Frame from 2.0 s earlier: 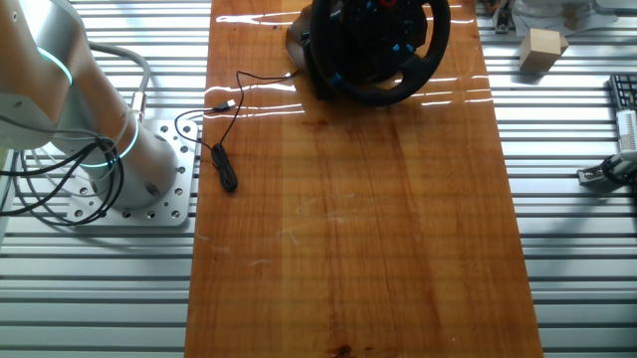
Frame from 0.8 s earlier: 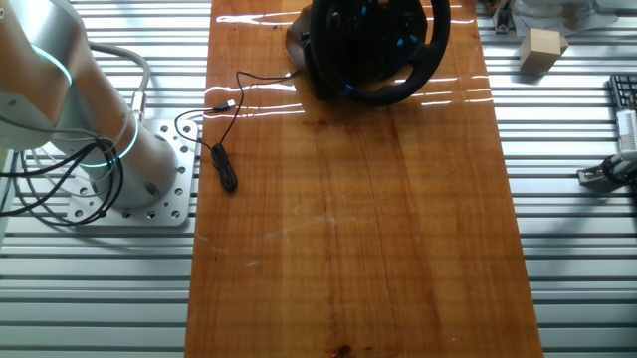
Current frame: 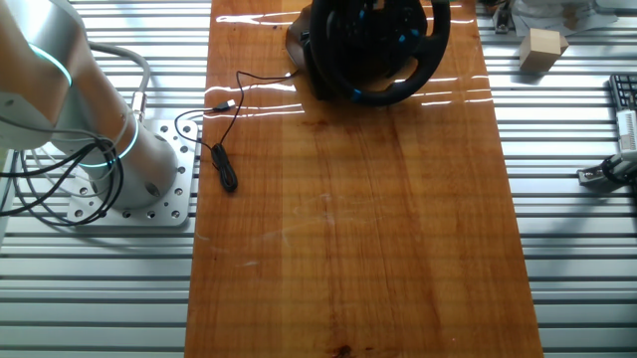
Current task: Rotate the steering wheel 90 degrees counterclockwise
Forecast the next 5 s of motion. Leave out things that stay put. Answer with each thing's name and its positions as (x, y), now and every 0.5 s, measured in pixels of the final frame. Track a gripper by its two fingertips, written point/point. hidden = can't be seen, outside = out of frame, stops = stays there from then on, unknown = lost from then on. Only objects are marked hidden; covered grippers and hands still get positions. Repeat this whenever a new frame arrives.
gripper: outside outside outside (339, 3)/(339, 3) (338, 8)/(338, 8) (337, 16)/(337, 16) (336, 26)/(336, 26) (335, 32)/(335, 32) (335, 37)/(335, 37) (336, 38)/(336, 38) (337, 44)/(337, 44)

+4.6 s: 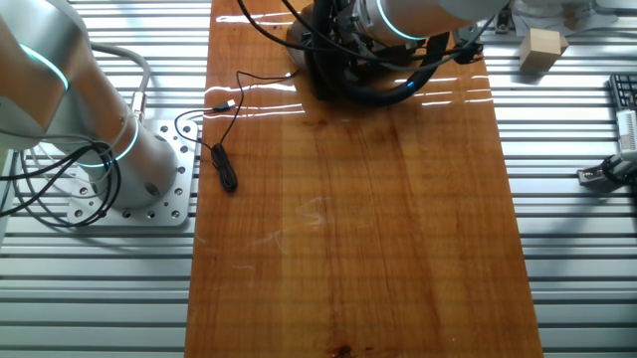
gripper: (336, 39)/(336, 39) (338, 45)/(338, 45) (338, 46)/(338, 46) (338, 46)/(338, 46) (337, 47)/(337, 47) (337, 48)/(337, 48) (340, 49)/(340, 49) stops

